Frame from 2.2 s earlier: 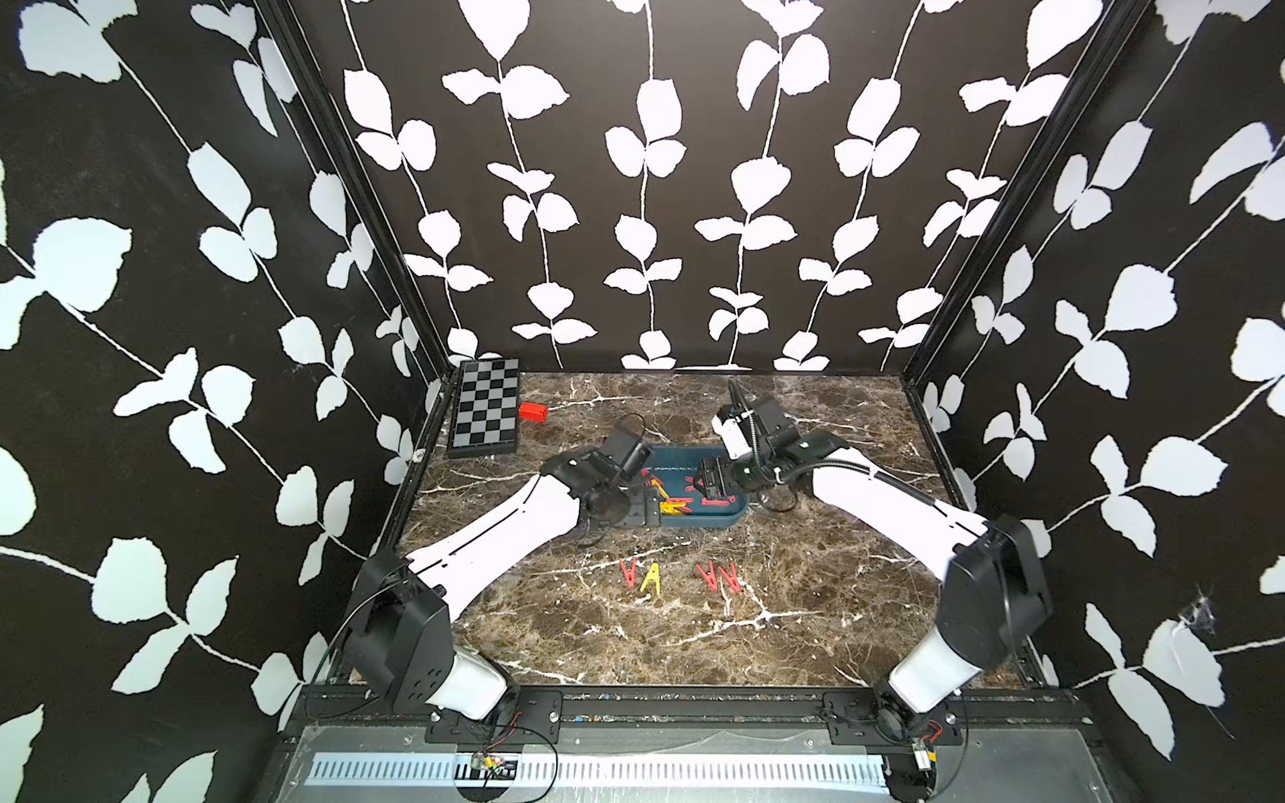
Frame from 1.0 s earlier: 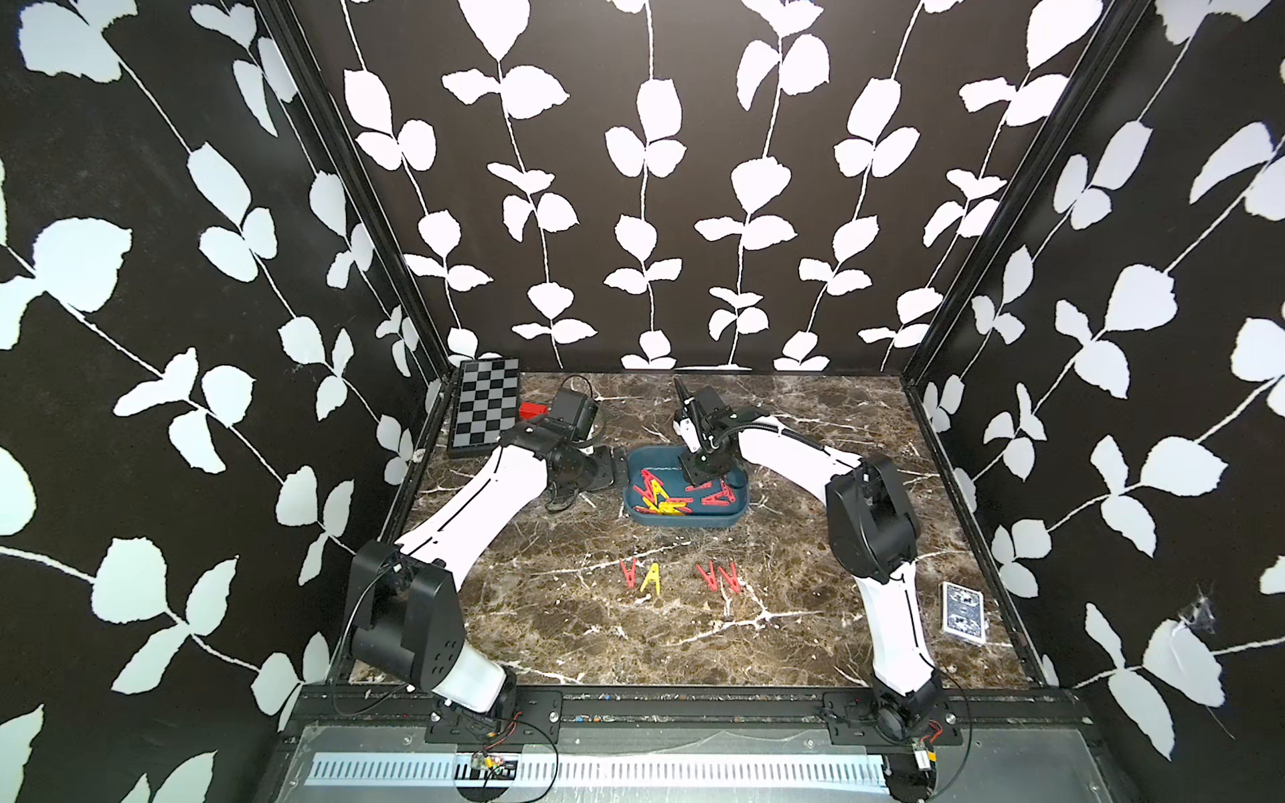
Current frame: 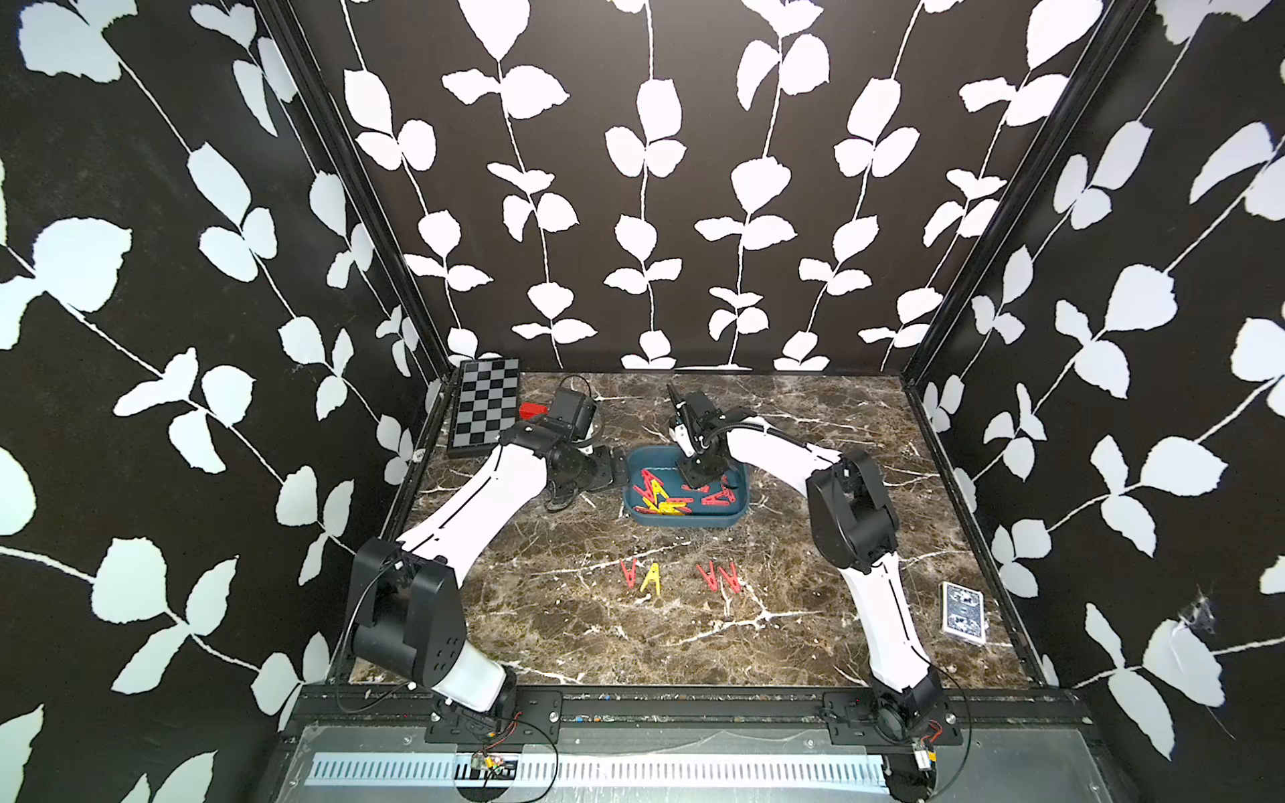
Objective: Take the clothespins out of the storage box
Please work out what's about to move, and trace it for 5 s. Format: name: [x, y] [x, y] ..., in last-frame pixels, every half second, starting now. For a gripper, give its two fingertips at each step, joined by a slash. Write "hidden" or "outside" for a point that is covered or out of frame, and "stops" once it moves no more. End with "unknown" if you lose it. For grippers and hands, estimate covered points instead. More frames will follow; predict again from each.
red clothespin: [699, 484] [701, 484] [707, 478] [693, 529] [682, 566] [676, 578] stops
left gripper: [624, 482]/[620, 458] [622, 480]/[618, 458] [622, 488]/[620, 464] [625, 498]/[623, 474] [624, 509]/[622, 485] [620, 521]/[618, 496] [619, 523]/[617, 499] [628, 508]/[625, 484] [641, 485]/[637, 464] [649, 471]/[645, 455] [653, 468]/[649, 454]
right gripper: [693, 488]/[707, 484] [697, 488]/[705, 486] [701, 476]/[709, 474] [687, 526]/[695, 525] [677, 562]/[685, 562] [672, 574]/[682, 574] [668, 572]/[686, 574] [677, 534]/[699, 536] [698, 489]/[720, 491] [706, 488]/[728, 490] [709, 490]/[730, 492]

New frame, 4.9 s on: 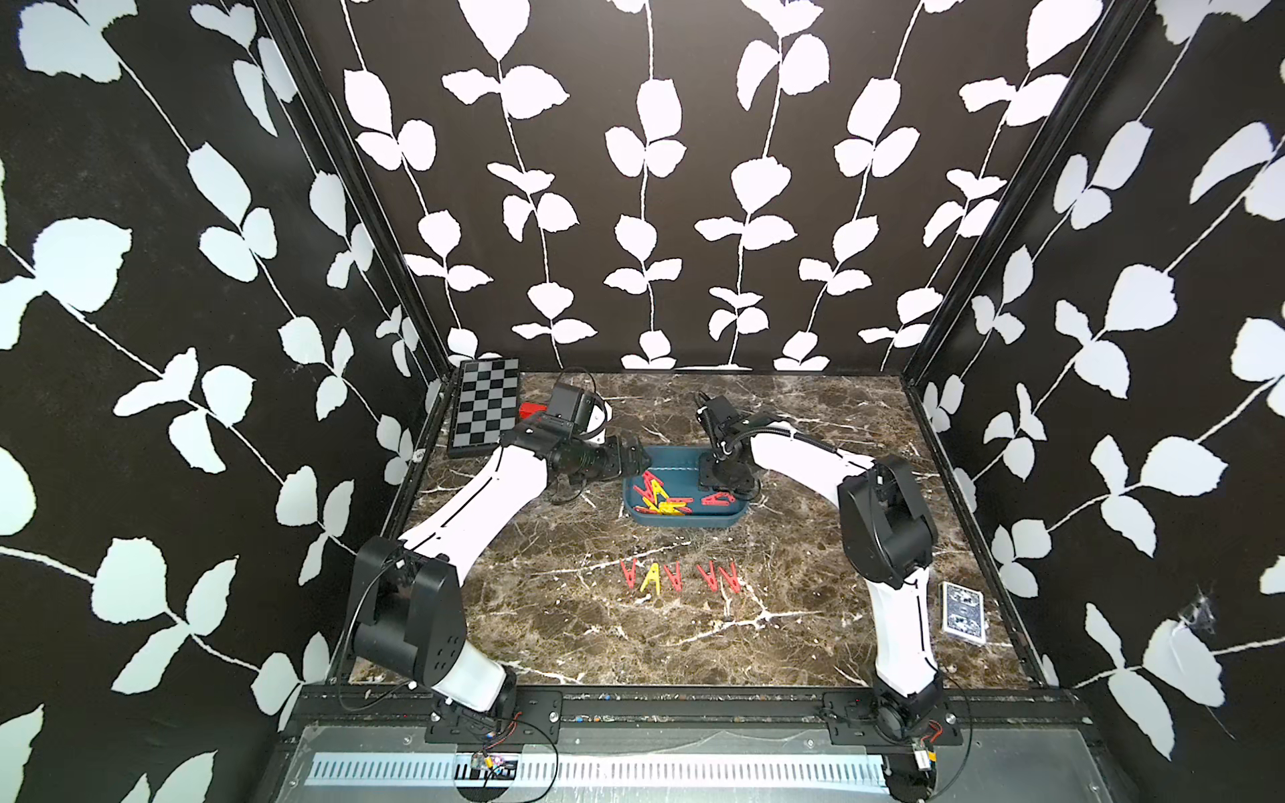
left gripper: [653, 468]/[649, 454] [653, 468]/[649, 454] [653, 468]/[649, 454] [653, 468]/[649, 454] [653, 468]/[649, 454] [659, 480]/[655, 466] [671, 503]/[668, 489] [673, 515]/[671, 500] [670, 516]/[668, 500] [666, 514]/[666, 499] [652, 503]/[663, 492]
right gripper: [709, 490]/[731, 492] [711, 492]/[729, 493] [714, 494]/[726, 494] [717, 492]/[725, 492] [717, 486]/[725, 486] [722, 491]/[730, 491] [736, 532]/[744, 532] [743, 568]/[751, 568] [743, 579]/[753, 579] [741, 573]/[753, 574] [733, 528]/[743, 536]

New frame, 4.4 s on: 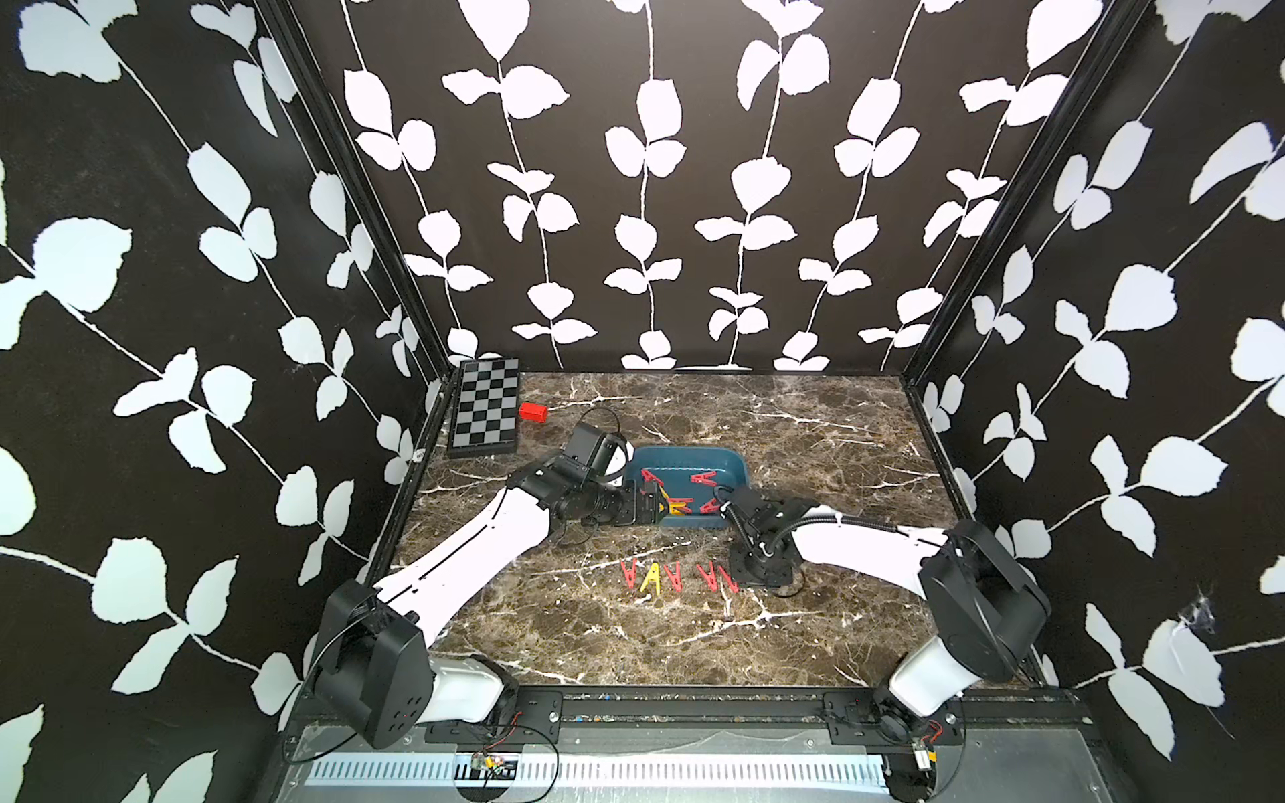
red clothespin: hidden hidden hidden [646, 496] [646, 496] [644, 497] [641, 498] [642, 490] [617, 502] [597, 549] [603, 576]
left gripper: [669, 516]/[667, 500] [655, 505]/[664, 494] [641, 494]/[660, 488] [631, 487]/[656, 484] [628, 487]/[652, 485] [629, 491]/[650, 489] [634, 492]/[646, 491] [636, 483]/[645, 483] [613, 496]/[621, 496] [593, 543]/[601, 541] [596, 570]/[604, 568]
right gripper: [743, 582]/[755, 582] [734, 537]/[745, 544] [726, 491]/[735, 505] [721, 463]/[729, 481] [722, 462]/[730, 480] [723, 462]/[731, 480] [724, 462]/[732, 480] [721, 462]/[729, 480] [699, 466]/[709, 486] [678, 474]/[689, 494] [673, 476]/[685, 496]

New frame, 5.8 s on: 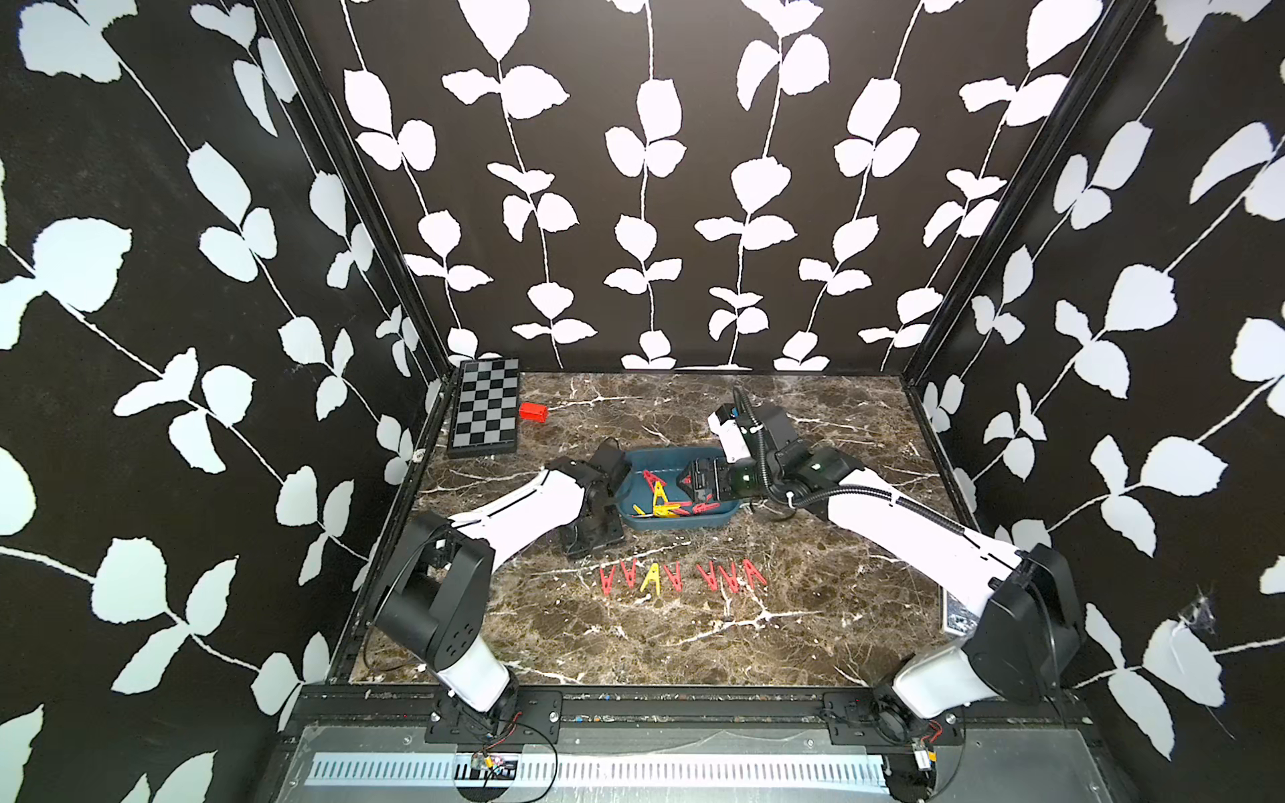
left gripper: [592, 550]/[614, 544] [614, 498]/[639, 492] [632, 484]/[657, 478] [636, 484]/[660, 480] [640, 484]/[657, 482] [646, 486]/[655, 484] [636, 489]/[644, 487] [619, 495]/[627, 493] [584, 530]/[592, 528] [570, 576]/[578, 574] [576, 584]/[584, 582]
right gripper: [679, 480]/[691, 500] [693, 480]/[703, 502] [705, 476]/[715, 498] [715, 470]/[725, 493] [719, 468]/[729, 490] [719, 468]/[729, 490] [711, 474]/[722, 496] [698, 481]/[710, 503] [675, 498]/[687, 520] [665, 502]/[679, 524] [665, 502]/[679, 524]

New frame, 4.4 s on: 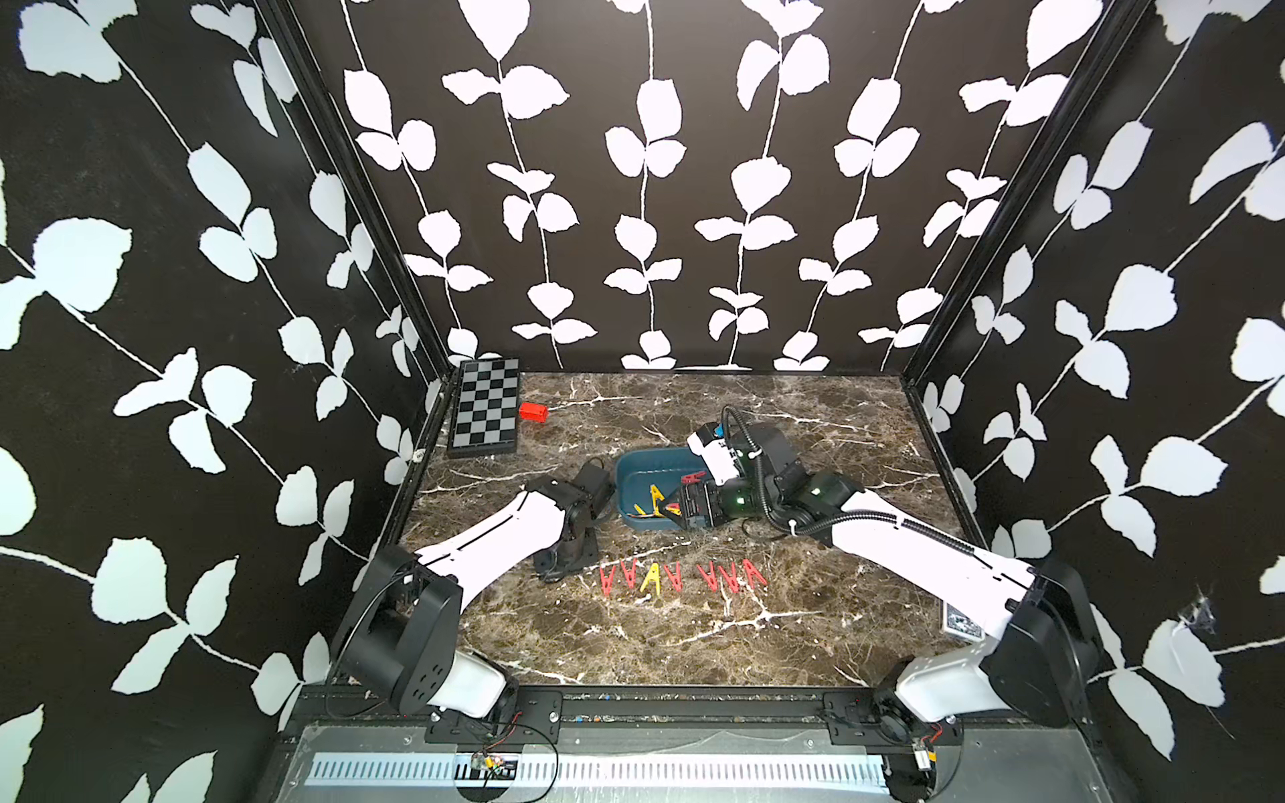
left gripper: [568, 574]/[576, 572] [575, 583]/[583, 581] [572, 586]/[590, 582] [579, 571]/[600, 562] [612, 524]/[620, 502] [606, 494]/[604, 468] stops
right gripper: [665, 502]/[679, 524] [665, 502]/[679, 524] [665, 501]/[679, 523] [664, 494]/[678, 515] [673, 484]/[687, 500] [669, 492]/[687, 502] [663, 500]/[679, 512] [659, 494]/[675, 504] [657, 492]/[673, 502] stops

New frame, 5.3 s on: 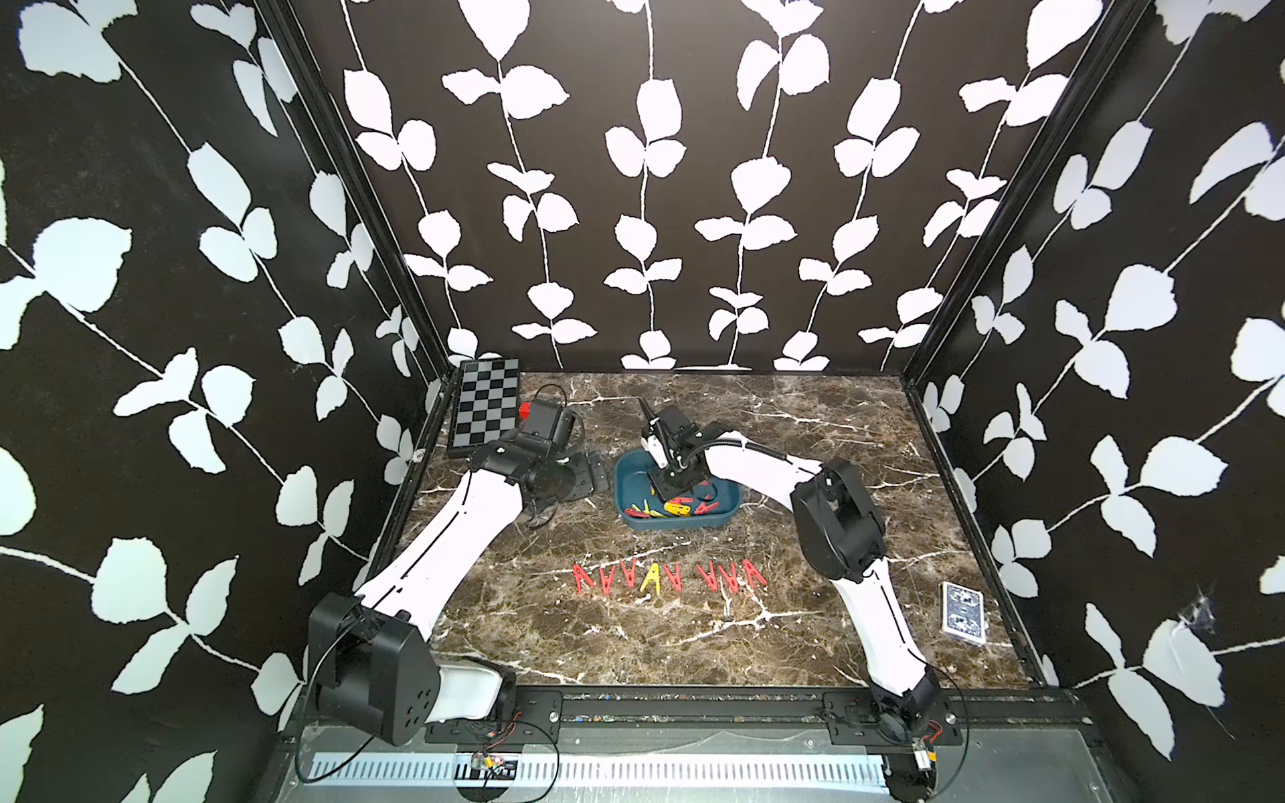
left gripper: [606, 488]/[600, 464] [629, 494]/[625, 471] [651, 497]/[649, 476] [667, 495]/[665, 476] [670, 494]/[668, 475] [671, 490]/[668, 470] [675, 478]/[671, 458] [657, 476]/[653, 456] [635, 472]/[628, 450] stops
right gripper: [659, 494]/[665, 498] [691, 511]/[698, 514] [734, 543]/[742, 544] [774, 581]/[782, 581] [779, 590]/[791, 590] [767, 575]/[787, 577] [745, 522]/[767, 526] [705, 482]/[723, 488] [693, 488]/[711, 490] stops

